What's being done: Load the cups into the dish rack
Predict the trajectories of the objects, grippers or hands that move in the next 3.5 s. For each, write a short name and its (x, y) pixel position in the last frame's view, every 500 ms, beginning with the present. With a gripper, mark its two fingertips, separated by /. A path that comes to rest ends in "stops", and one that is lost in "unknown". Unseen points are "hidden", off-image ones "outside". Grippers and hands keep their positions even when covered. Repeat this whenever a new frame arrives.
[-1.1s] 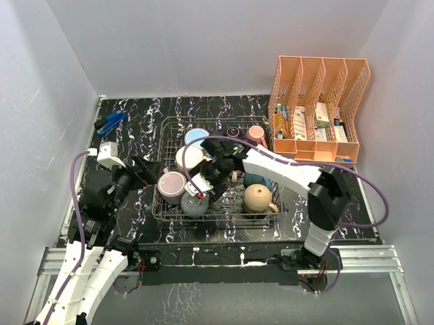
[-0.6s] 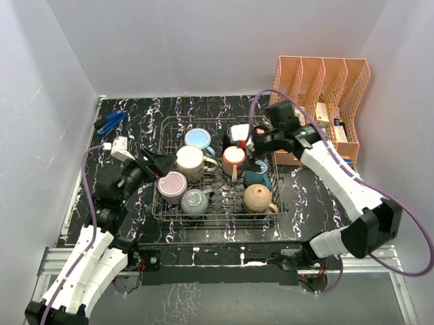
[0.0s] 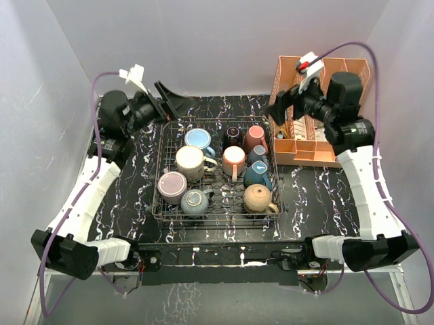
robot's left gripper: (181, 106)/(195, 101) (167, 76)/(185, 79) (167, 82)/(185, 86) (170, 86)/(188, 89) (170, 87)/(188, 90) (170, 89)/(188, 92) (171, 90)/(188, 93) (169, 91)/(186, 96)
robot's right gripper: (264, 108)/(287, 93) (275, 70)/(303, 56) (275, 72)/(302, 59) (276, 74)/(303, 61) (275, 75)/(302, 62) (275, 76)/(302, 64) stops

